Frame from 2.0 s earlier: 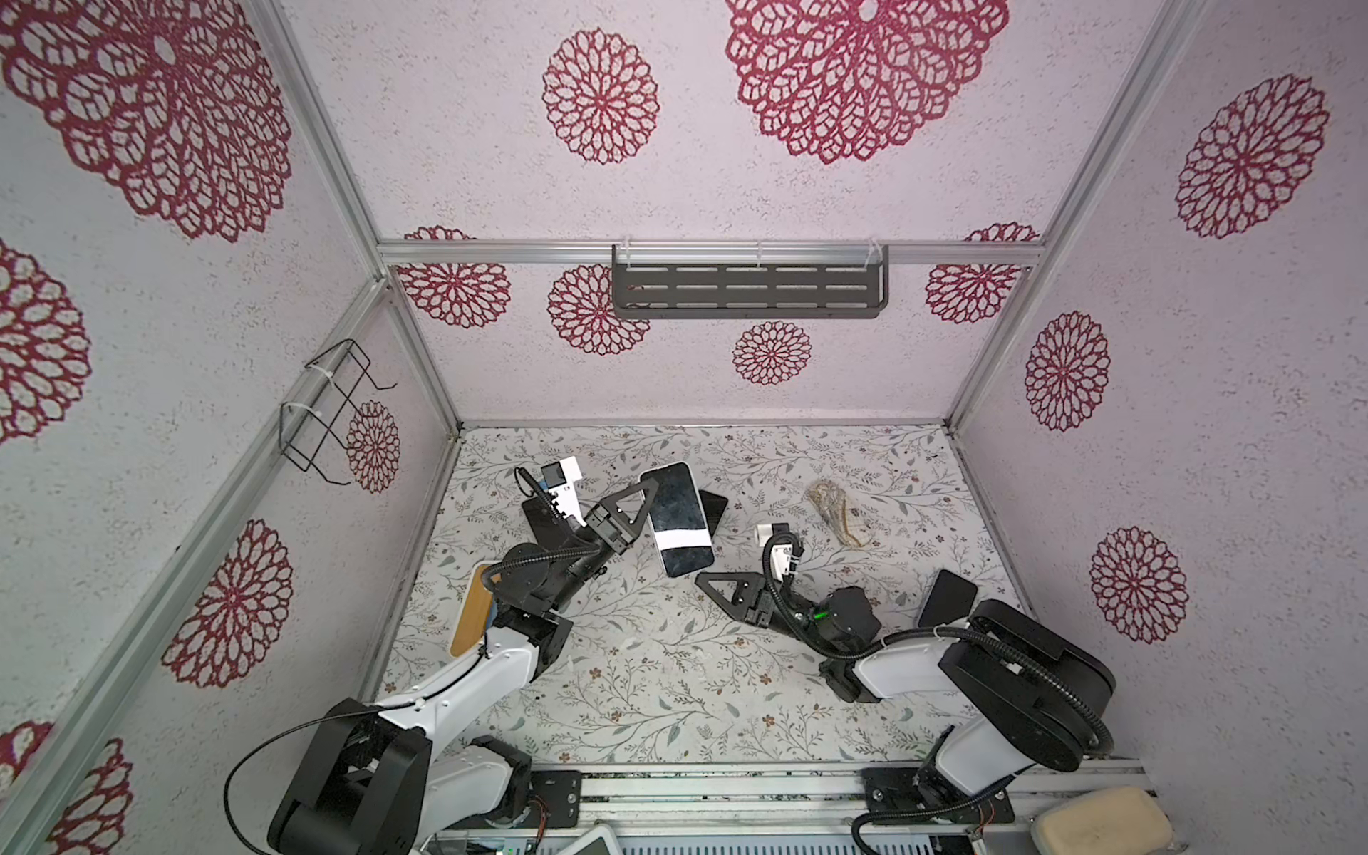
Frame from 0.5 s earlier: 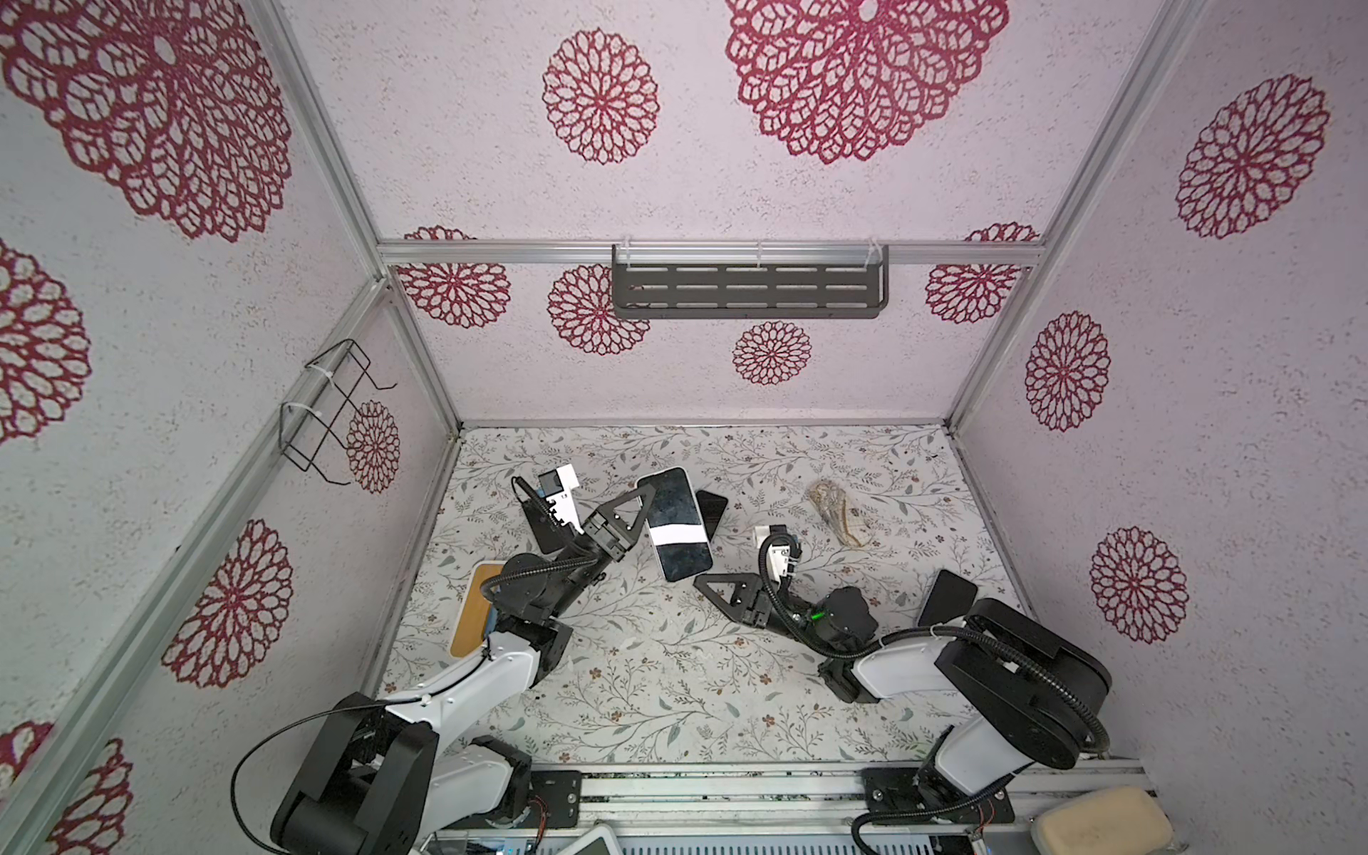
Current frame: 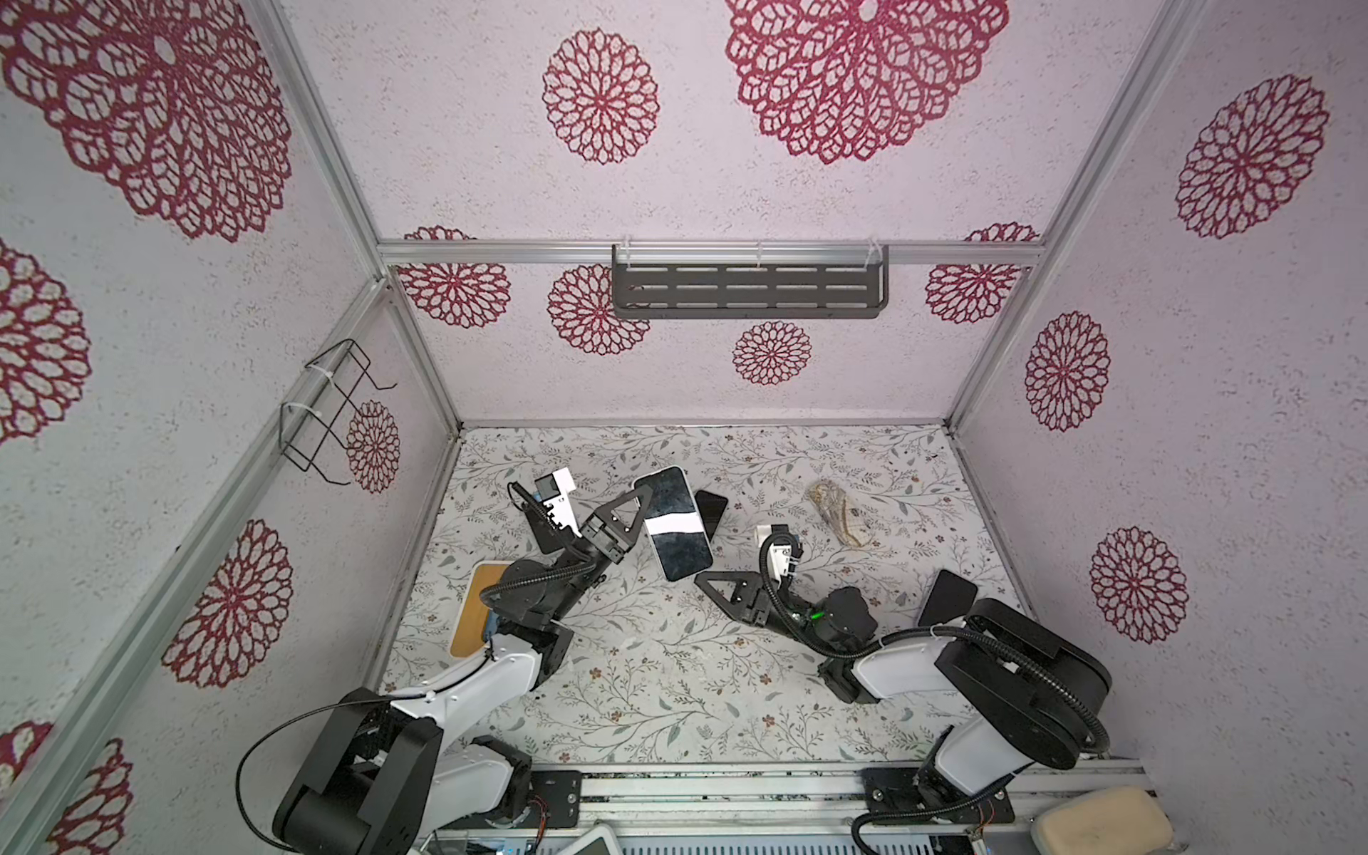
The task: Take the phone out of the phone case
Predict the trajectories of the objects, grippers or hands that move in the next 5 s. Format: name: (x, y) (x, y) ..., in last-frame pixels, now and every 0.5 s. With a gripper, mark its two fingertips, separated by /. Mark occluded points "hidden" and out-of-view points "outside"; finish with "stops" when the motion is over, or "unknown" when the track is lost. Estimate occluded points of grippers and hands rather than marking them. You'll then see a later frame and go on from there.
black phone: (673, 524) (673, 524) (672, 528) (678, 536) (681, 542) (692, 553) (698, 564) (705, 579) (716, 581) (732, 585) (737, 586)
light blue phone case: (673, 524) (673, 524) (672, 528) (678, 536) (681, 542) (692, 553) (698, 564) (705, 581) (718, 588) (734, 591) (739, 592)
robot's left gripper: (650, 490)/(651, 490) (648, 492)/(649, 492) (648, 495)/(648, 495) (657, 504)/(658, 503) (658, 506)/(659, 506) (672, 519)/(673, 518) (675, 527)/(683, 520) (664, 525)/(689, 518) (689, 551)/(733, 562) (721, 589)/(767, 622) (705, 589)/(746, 621)
robot's right gripper: (699, 575)/(697, 577) (698, 573)/(696, 575) (698, 573)/(696, 575) (704, 567)/(702, 569) (706, 571)/(704, 572) (715, 591)/(714, 592) (726, 595)/(727, 595) (733, 604)/(734, 605) (742, 607)/(743, 608) stops

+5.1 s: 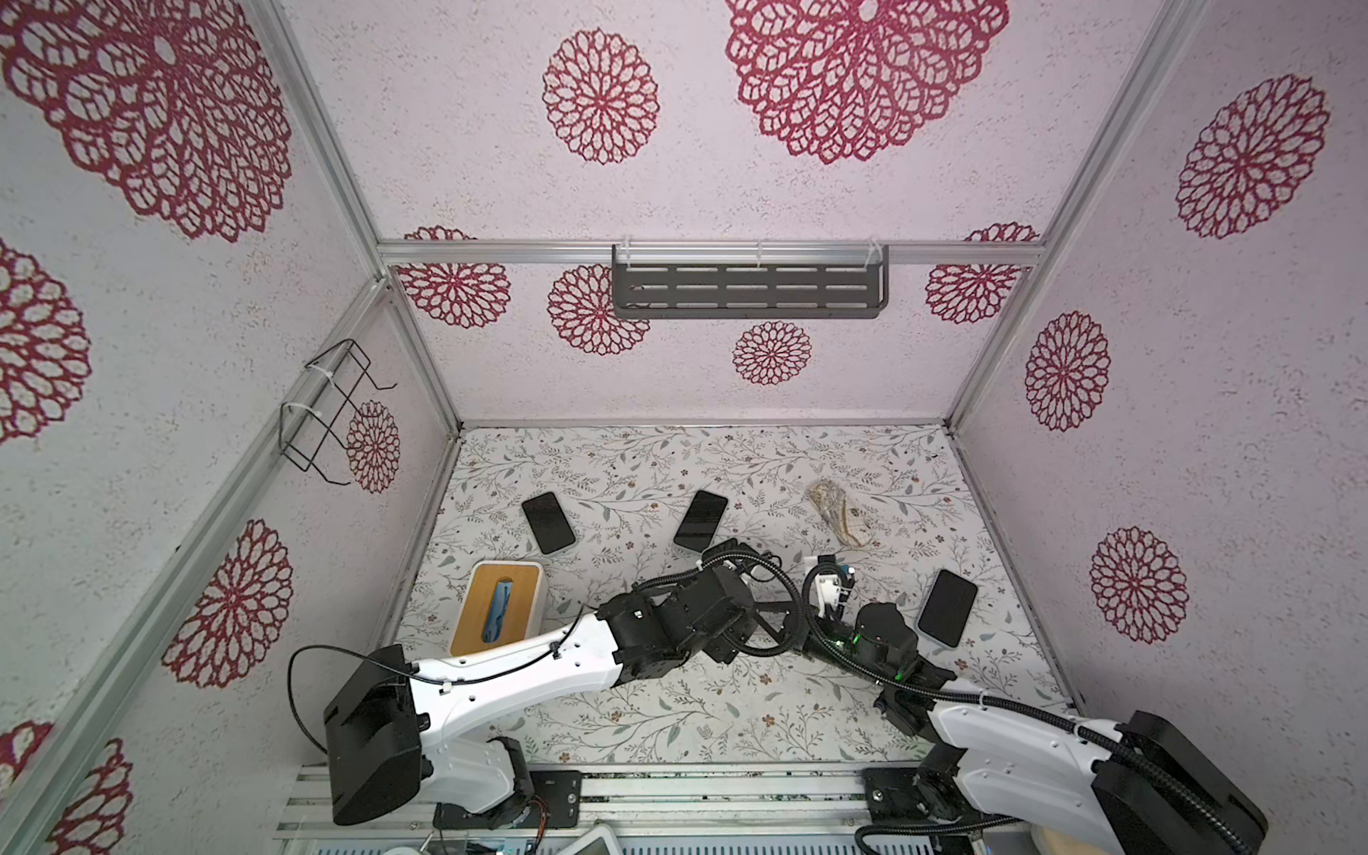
black phone: (737, 586) (744, 586) (744, 587) (740, 588) (713, 590) (694, 597) (687, 612) (678, 617) (668, 616) (658, 616) (644, 618)
light blue phone case: (740, 592) (746, 590) (748, 590) (747, 590) (746, 592) (748, 593) (748, 598) (736, 603) (715, 606) (695, 609) (679, 613)
robot's left gripper: (706, 588)/(745, 619) (717, 583)/(741, 603) (729, 594)/(739, 602) (725, 595)/(730, 599) (690, 587)/(696, 591) (678, 620)/(681, 625) (685, 630)/(689, 638) (687, 643)/(698, 668) (642, 584)/(691, 620) (580, 573)/(643, 586) (568, 576)/(632, 587)
robot's right gripper: (748, 608)/(749, 609) (748, 605)/(749, 606) (748, 606)/(749, 607) (748, 607)/(749, 608) (767, 629)/(769, 630) (776, 630)/(778, 632) (770, 634)/(772, 636) (767, 633)/(769, 635) (763, 643)/(765, 645) (713, 638)/(714, 640) (697, 643)/(699, 645)

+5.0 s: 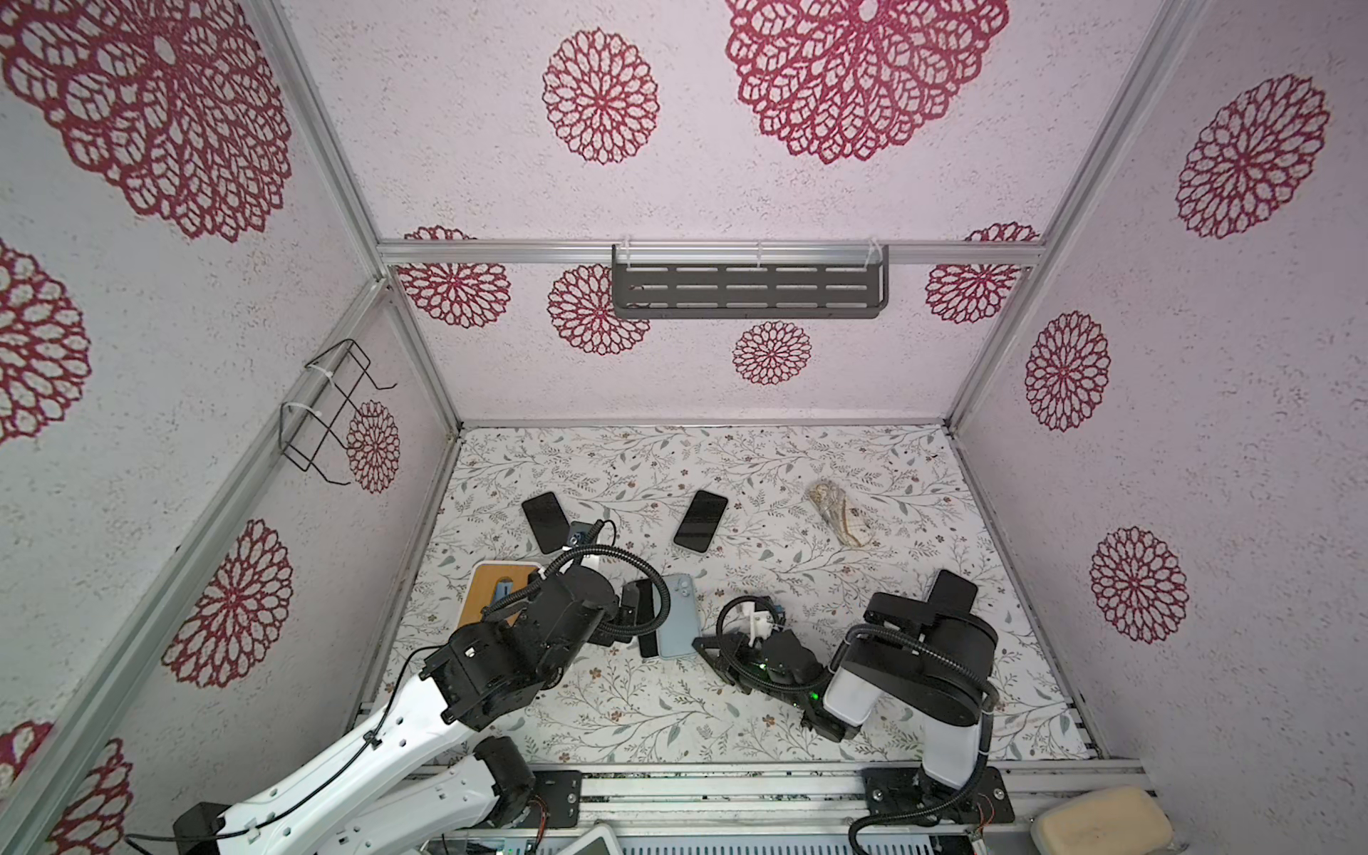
black phone: (643, 618) (656, 616) (654, 616) (632, 617) (612, 619) stops
light blue phone case: (678, 613) (695, 611) (692, 609) (671, 609) (654, 612) stops
robot's left gripper: (569, 576)/(632, 588) (565, 576)/(629, 587) (561, 579)/(625, 589) (557, 579)/(622, 588) (553, 578)/(618, 587) (553, 578)/(618, 587) (539, 581)/(602, 577) (520, 550)/(573, 529) (529, 532)/(575, 510) (523, 540)/(567, 514) (524, 547)/(566, 522)
robot's right gripper: (696, 643)/(698, 645) (716, 643)/(719, 645) (717, 635)/(720, 636) (693, 636)/(696, 637) (671, 642)/(674, 644) (654, 635)/(675, 646) (673, 640)/(714, 649) (698, 635)/(742, 628) (716, 649)/(760, 636) stops

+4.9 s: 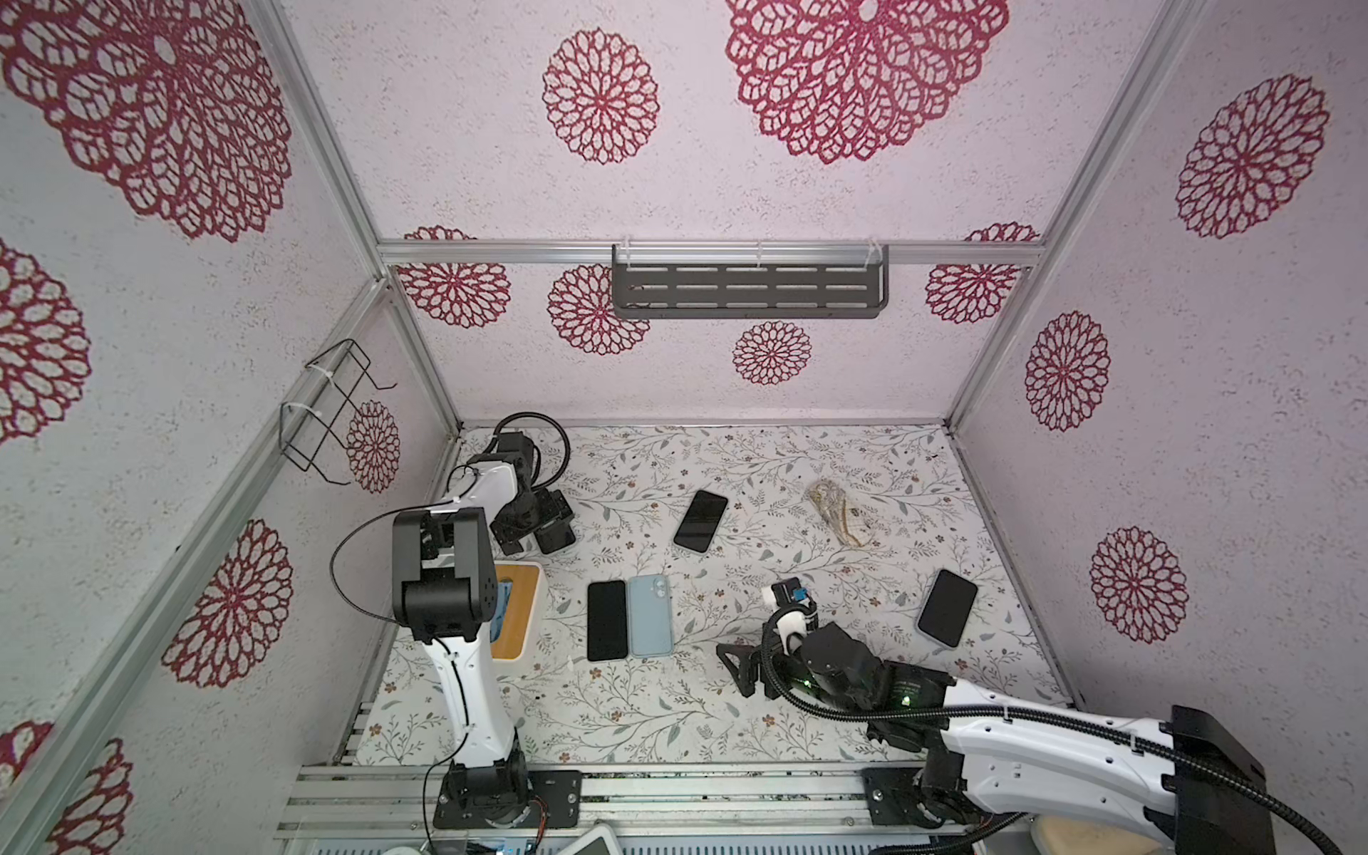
robot's right gripper: (718, 651)/(761, 629) (714, 652)/(758, 630) (711, 652)/(753, 630) (712, 651)/(754, 629) (711, 650)/(753, 628) (711, 650)/(753, 628) (714, 647)/(755, 625) (714, 647)/(755, 625) (716, 646)/(757, 623) (722, 635)/(763, 615) (720, 615)/(758, 604)

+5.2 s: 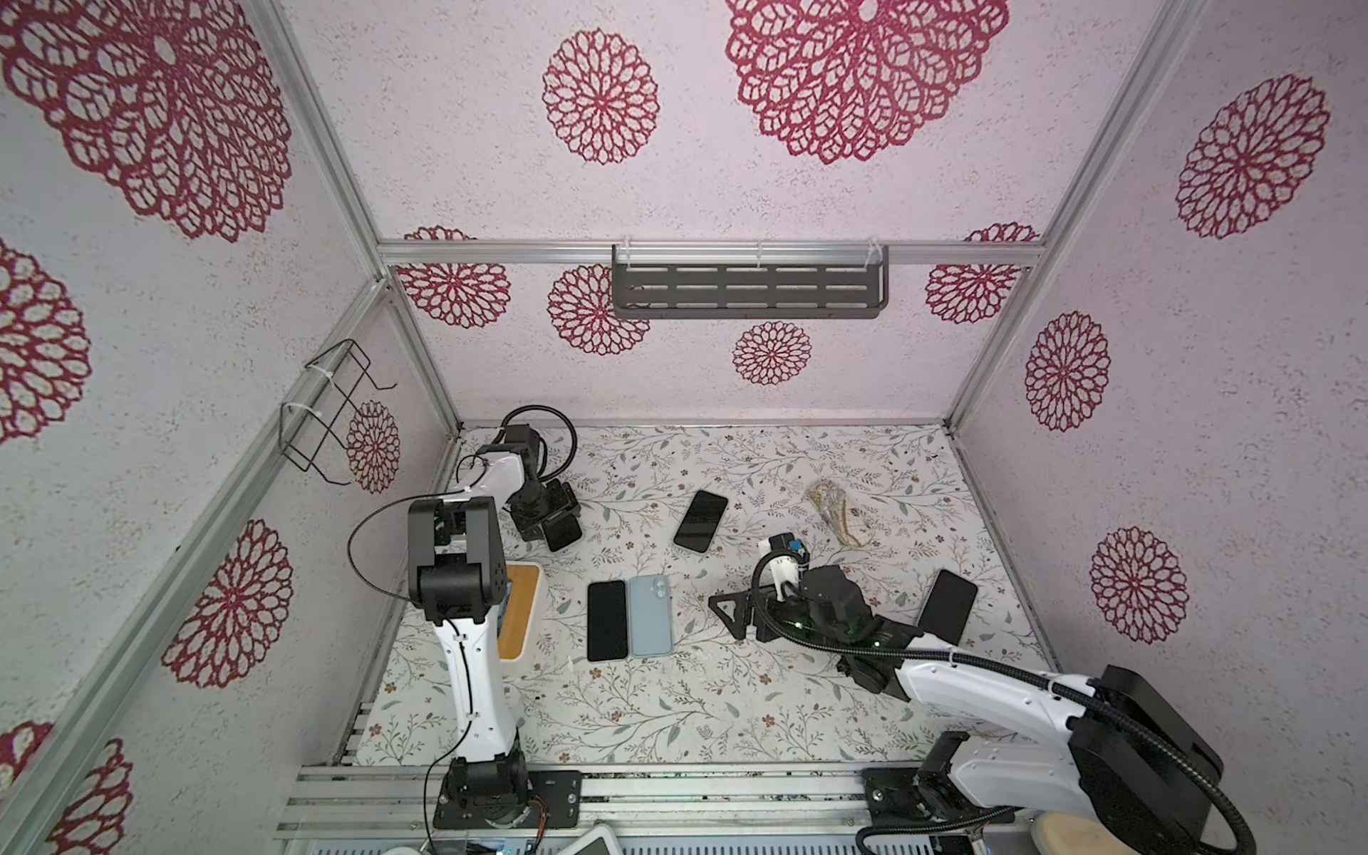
black phone in pale case: (558, 519) (577, 511) (626, 501) (667, 509) (681, 511) (690, 517) (707, 519) (726, 519) stops
robot's left gripper: (547, 535)/(580, 515) (570, 526)/(601, 505) (616, 508)/(649, 489) (657, 526)/(692, 509) (669, 531)/(704, 515) (679, 533)/(713, 517) (687, 511)/(717, 499) (704, 509)/(726, 512) (694, 511)/(721, 520) (692, 507)/(707, 519) (694, 509)/(701, 518)
robot's right gripper: (710, 601)/(746, 593) (675, 566)/(707, 566) (658, 543)/(687, 548) (669, 532)/(694, 538) (683, 533)/(696, 537) (696, 535)/(699, 536) (717, 549)/(720, 549) (746, 545)/(748, 544) (744, 550)/(746, 550) (735, 538)/(735, 536) (735, 534)/(735, 532)

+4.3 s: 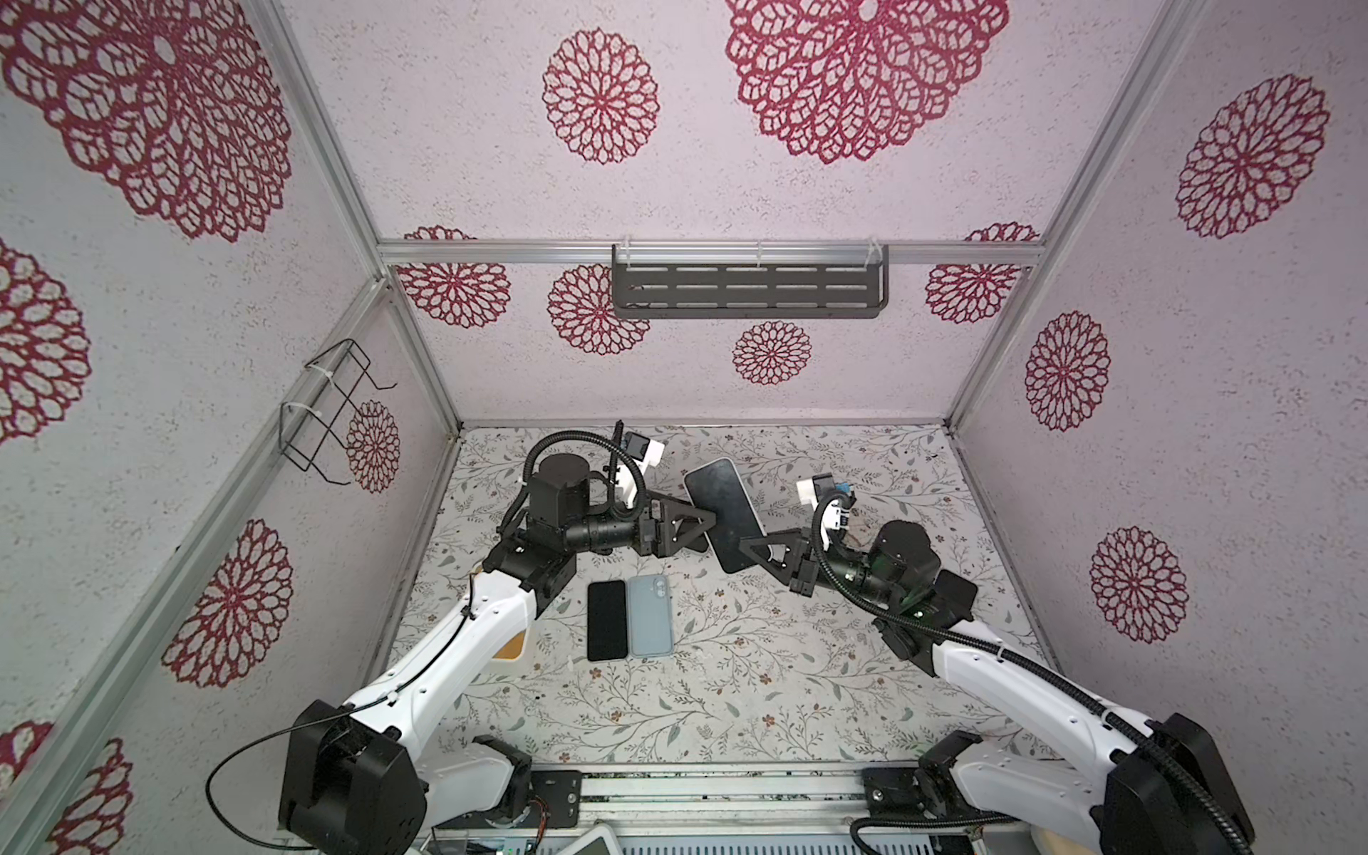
black phone in pale case: (725, 515) (722, 512) (719, 508) (717, 509) (711, 500) (697, 466) (720, 468) (725, 470) stops
robot's left gripper: (692, 508)/(712, 520) (694, 512)/(703, 521) (694, 505)/(699, 513) (699, 503)/(701, 508) (698, 502)/(700, 504) (678, 469)/(680, 469) (700, 471)/(701, 471) (704, 473)/(706, 473) (703, 476)/(705, 476) (708, 478)/(710, 476) (713, 475)/(715, 473)
robot's right gripper: (741, 543)/(741, 541) (734, 535)/(734, 533) (736, 534)/(736, 532) (733, 539)/(733, 536) (736, 549)/(732, 535) (757, 571)/(757, 544) (745, 558)/(744, 535) (746, 534)/(745, 521) stops

